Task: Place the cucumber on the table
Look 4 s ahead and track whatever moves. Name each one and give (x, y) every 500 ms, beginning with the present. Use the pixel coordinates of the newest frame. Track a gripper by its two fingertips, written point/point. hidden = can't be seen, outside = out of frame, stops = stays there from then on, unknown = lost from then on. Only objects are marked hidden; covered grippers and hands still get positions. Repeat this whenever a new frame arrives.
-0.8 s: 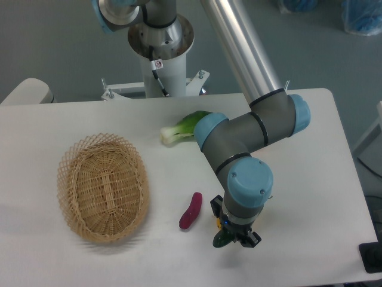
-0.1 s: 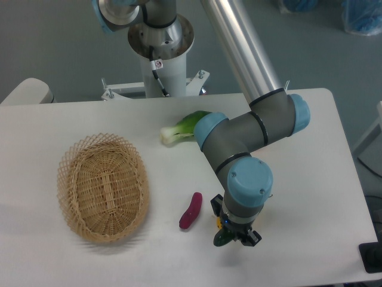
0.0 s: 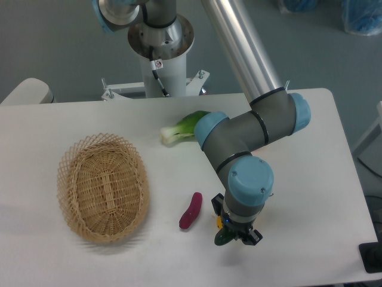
dark green cucumber: (235, 222) (245, 200) (238, 171) (222, 170) (207, 170) (200, 169) stops
gripper: (233, 234)/(229, 229) (243, 215)/(239, 212) (236, 181)/(232, 178) (211, 180)/(207, 178) (205, 178)/(198, 175) (206, 179)/(178, 167) (214, 186)/(184, 175) (231, 201)/(202, 183) (255, 220)/(231, 195)

